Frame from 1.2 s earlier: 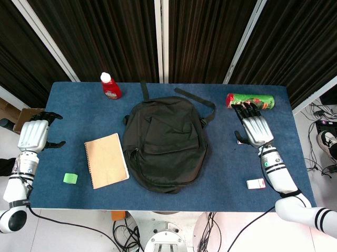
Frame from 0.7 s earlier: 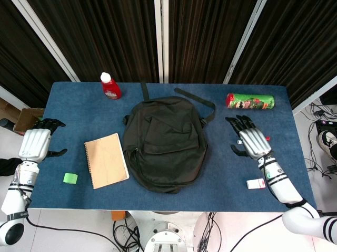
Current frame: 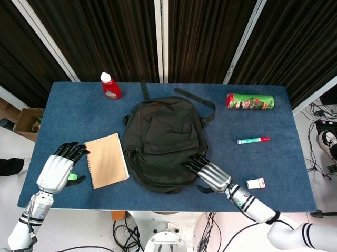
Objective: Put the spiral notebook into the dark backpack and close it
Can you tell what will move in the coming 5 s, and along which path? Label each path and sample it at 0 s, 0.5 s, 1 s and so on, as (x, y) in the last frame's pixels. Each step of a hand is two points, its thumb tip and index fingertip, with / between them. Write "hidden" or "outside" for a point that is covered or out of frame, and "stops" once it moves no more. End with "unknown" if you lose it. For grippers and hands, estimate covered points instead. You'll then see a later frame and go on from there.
tan spiral notebook: (107, 161) (107, 161) (107, 161) (107, 161) (107, 161) (107, 161) (109, 159) (114, 156) (120, 151) (122, 149) (123, 148)
dark backpack: (165, 144) (165, 144) (165, 144) (165, 144) (165, 144) (165, 144) (166, 143) (169, 141) (173, 139) stops
left robot hand: (85, 177)/(90, 152) (82, 177)/(86, 152) (80, 177)/(84, 153) (86, 184)/(92, 162) (91, 186)/(99, 165) (90, 179)/(98, 158) (93, 173)/(101, 153) (101, 170)/(110, 150) (109, 165)/(115, 148) (116, 160)/(121, 146) (115, 157)/(118, 148)
right robot hand: (197, 187)/(182, 164) (187, 182)/(173, 161) (179, 178)/(172, 163) (176, 163)/(171, 148) (175, 151)/(171, 134) (176, 147)/(174, 129) (177, 146)/(175, 127) (179, 145)/(177, 126) stops

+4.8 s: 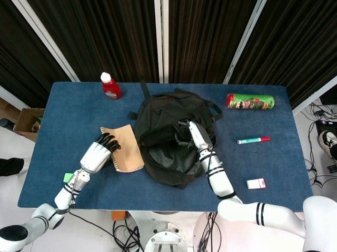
tan spiral notebook: (123, 149) (122, 148) (119, 150) (115, 161) (140, 169) (156, 163) (158, 148) (156, 144) (156, 148) hidden hidden
dark backpack: (174, 138) (174, 138) (173, 138) (171, 138) (167, 137) (165, 137) (163, 137) (164, 138) (164, 140) stops
left robot hand: (116, 159)/(121, 148) (114, 157)/(115, 150) (107, 163)/(107, 157) (100, 176)/(103, 169) (124, 183)/(127, 176) (144, 173)/(146, 166) (153, 156)/(155, 149) (150, 149)/(153, 138) (121, 161)/(123, 137) (81, 158)/(75, 129) (49, 162)/(41, 133)
right robot hand: (180, 143)/(177, 124) (180, 143)/(178, 124) (178, 142)/(176, 124) (169, 138)/(168, 120) (158, 136)/(157, 116) (155, 137)/(154, 115) (154, 141)/(153, 119) (156, 141)/(155, 119) (161, 143)/(160, 122) (171, 158)/(162, 141) (215, 154)/(212, 127)

